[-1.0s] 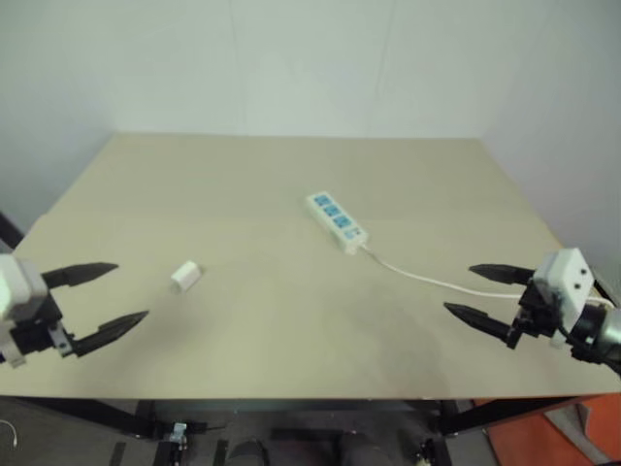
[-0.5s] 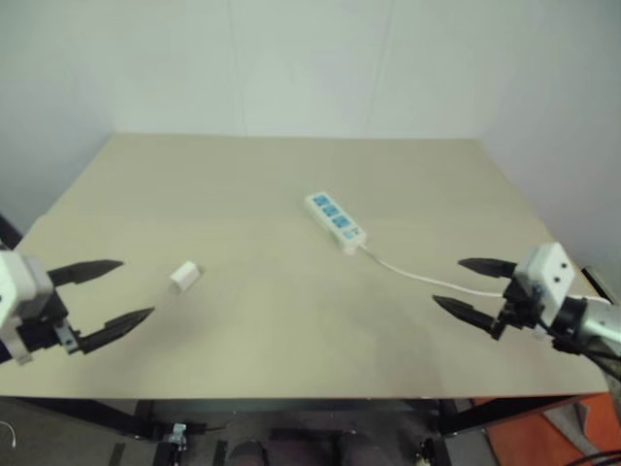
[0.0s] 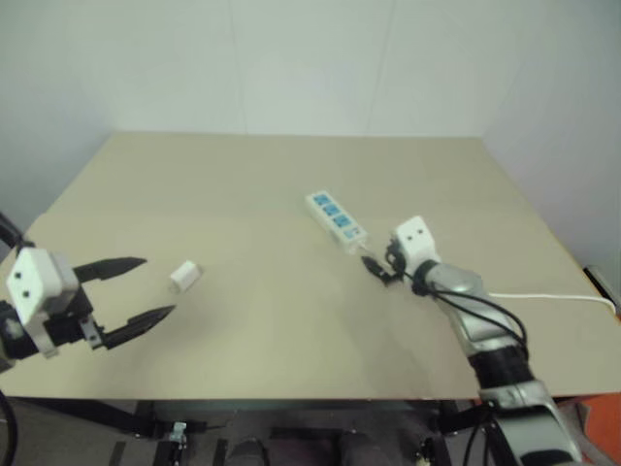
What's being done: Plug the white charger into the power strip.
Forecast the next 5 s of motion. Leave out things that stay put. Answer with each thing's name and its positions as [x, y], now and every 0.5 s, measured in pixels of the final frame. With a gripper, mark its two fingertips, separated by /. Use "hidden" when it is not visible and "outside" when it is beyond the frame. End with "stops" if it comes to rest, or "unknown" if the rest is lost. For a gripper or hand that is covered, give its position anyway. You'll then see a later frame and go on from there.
white power strip with blue sockets: [337, 221] [337, 221] [294, 262] [300, 284] [300, 284] [297, 285] [287, 293] [276, 307] [270, 316] stops
white charger: [185, 276] [185, 276] [177, 279] stops
left gripper: [147, 260]/[177, 306] [147, 265]/[176, 310] [148, 264]/[176, 310] [152, 266]/[177, 311] [155, 266]/[180, 311] [157, 266]/[181, 312] [171, 240]/[194, 283] [178, 218]/[204, 249] [151, 256]/[188, 270] [149, 271]/[188, 282] [161, 267]/[187, 276]
right gripper: [391, 238]/[361, 256] [372, 248]/[366, 253] [343, 282]/[343, 287] [345, 284]/[336, 308] [337, 277]/[320, 310] [329, 281]/[308, 310] [318, 285]/[302, 316] [307, 291]/[298, 328] [301, 297]/[294, 335] stops

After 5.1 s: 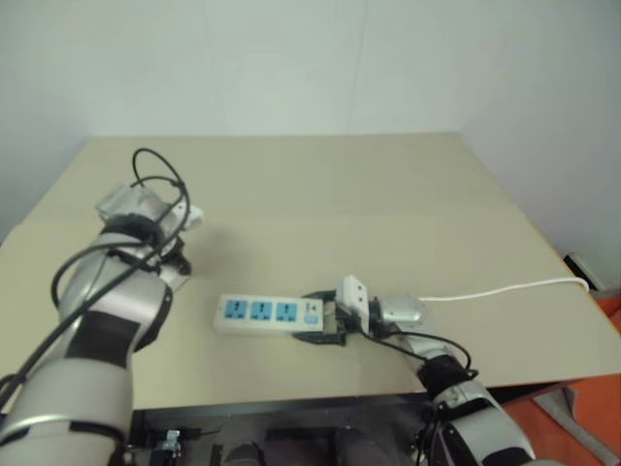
white charger: [173, 278] [250, 162] [289, 265] [290, 286] [290, 300] [286, 307] [282, 314] [279, 319] stops
left gripper: [164, 266]/[186, 275] [250, 145]/[259, 151] [297, 249]/[297, 266] [297, 270]/[298, 288] [297, 287]/[297, 303] [292, 295]/[293, 311] [288, 302]/[289, 318] [283, 303]/[283, 322] [274, 277]/[273, 308] [265, 252]/[262, 295] [249, 224]/[245, 274]

